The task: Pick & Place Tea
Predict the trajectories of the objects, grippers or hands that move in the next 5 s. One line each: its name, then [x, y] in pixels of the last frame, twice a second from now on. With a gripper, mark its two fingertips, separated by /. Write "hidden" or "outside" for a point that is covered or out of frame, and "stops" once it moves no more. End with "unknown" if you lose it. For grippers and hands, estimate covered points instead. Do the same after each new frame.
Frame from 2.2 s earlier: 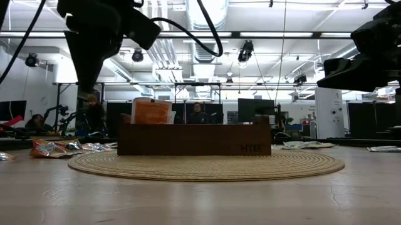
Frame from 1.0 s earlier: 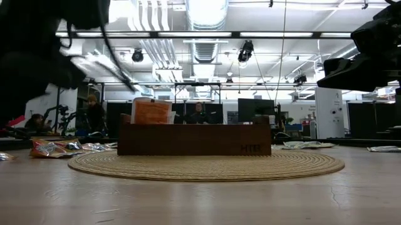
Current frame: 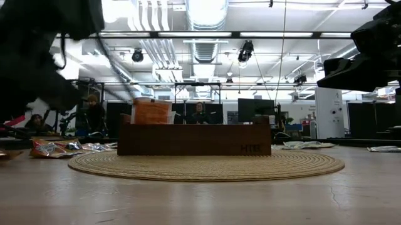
yellow tea packet: [6, 154] [79, 105] [152, 56] [182, 66] [192, 88] [194, 98] [194, 101] hidden hidden hidden hidden
robot's left gripper: outside [76, 41]/[76, 41] [150, 38]/[150, 38] [175, 71]/[175, 71] [184, 89]/[184, 89] [181, 100]/[181, 100] [182, 101]/[182, 101] [182, 104]/[180, 99] [179, 103]/[179, 97] [212, 103]/[212, 104] [203, 122]/[203, 125]

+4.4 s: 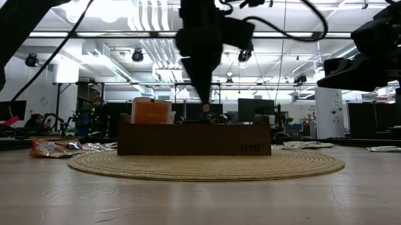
wooden tea box: [194, 138] [192, 138] [190, 139] [188, 139] stops
round woven placemat: [206, 164] [203, 164] [199, 165] stops
robot's left gripper: [204, 101]/[203, 103] [206, 120]/[205, 122] [202, 124]/[202, 124] [190, 117]/[190, 117] [191, 118]/[191, 118] [192, 117]/[192, 117] [191, 116]/[191, 116] [194, 111]/[191, 115] [173, 81]/[174, 82] [124, 64]/[127, 62] [48, 106]/[61, 106]

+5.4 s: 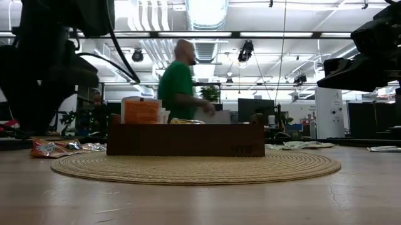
orange mango tea packet: [55, 147] [54, 148] [54, 147] [103, 106] [165, 56] [206, 46] [214, 40] [207, 41] [197, 19] [192, 28] [193, 35]
robot's left gripper: [27, 129]/[41, 132] [38, 147]/[52, 150] [46, 148]/[47, 148] [68, 99]/[68, 99] [155, 57]/[155, 57] [194, 51]/[194, 51] [202, 42]/[202, 42] [199, 57]/[199, 57] [183, 30]/[183, 30] [180, 37]/[180, 37] [181, 42]/[181, 42]
robot's right gripper: [320, 86]/[320, 86] [320, 86]/[320, 86] [320, 86]/[320, 86] [320, 86]/[320, 86] [320, 85]/[320, 85] [320, 86]/[320, 86] [320, 86]/[320, 85] [320, 86]/[320, 86] [320, 85]/[320, 85] [318, 81]/[318, 81] [313, 23]/[313, 23]

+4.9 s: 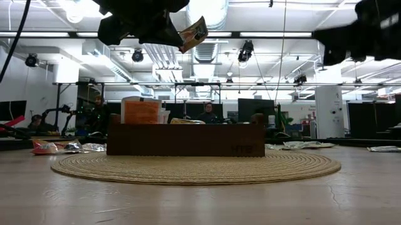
orange mango tea packet: [192, 34] [197, 39] [202, 43] [205, 44] [203, 49] [208, 52] [216, 55] [217, 66] [201, 87] [192, 111] [191, 115]
robot's left gripper: [180, 42]/[180, 42] [182, 44]/[182, 44] [193, 44]/[193, 44] [196, 46]/[196, 46] [191, 51]/[191, 51] [194, 61]/[197, 61] [160, 50]/[173, 50] [118, 12]/[129, 9] [112, 25]/[123, 27] [109, 39]/[120, 42] [107, 45]/[118, 49]
robot's right gripper: [312, 34]/[312, 34] [301, 33]/[299, 39] [269, 17]/[270, 35] [218, 27]/[223, 42] [201, 47]/[205, 55] [204, 55]/[204, 55] [218, 56]/[218, 56] [216, 65]/[216, 66] [198, 80]/[198, 80] [191, 109]/[191, 109] [194, 111]/[194, 111]

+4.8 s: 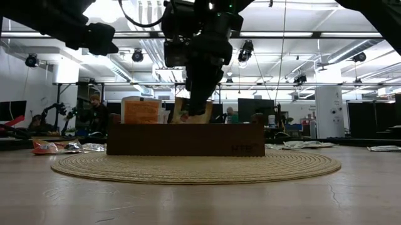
orange mango tea packet: [191, 116] [190, 115] [187, 120] [186, 125] stops
robot's left gripper: [107, 45]/[118, 49] [107, 46]/[118, 49] [107, 46]/[118, 49] [106, 49]/[118, 52] [105, 52]/[116, 56] [109, 67]/[118, 70] [128, 22]/[136, 21] [109, 38]/[116, 37] [103, 56]/[108, 54] [98, 76]/[102, 73] [97, 97]/[98, 95]
robot's right gripper: [193, 114]/[193, 114] [191, 112]/[191, 112] [191, 109]/[189, 114] [185, 100]/[183, 103] [183, 34]/[182, 39] [222, 50]/[222, 51] [261, 37]/[261, 37] [294, 34]/[294, 35] [313, 29]/[313, 29] [315, 63]/[315, 63] [312, 88]/[312, 88]

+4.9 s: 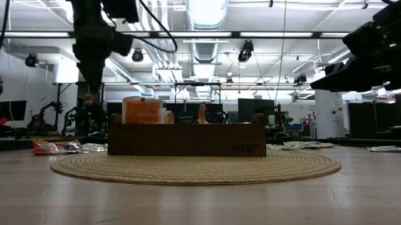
orange and black tea packet: [69, 146] [69, 146] [69, 146] [69, 146] [69, 146] [75, 142] [84, 142] [95, 148] stops
red tea packet: [46, 148] [46, 148] [46, 148] [46, 148] [48, 147] [54, 144] [67, 144] [83, 147] stops
robot's left gripper: [97, 92]/[99, 89] [85, 112]/[83, 111] [84, 125]/[81, 124] [81, 137]/[79, 137] [66, 144]/[63, 142] [67, 141]/[67, 141] [89, 120]/[89, 120] [117, 89]/[117, 89] [113, 112]/[112, 110] [107, 139]/[103, 141] [97, 156]/[93, 158]

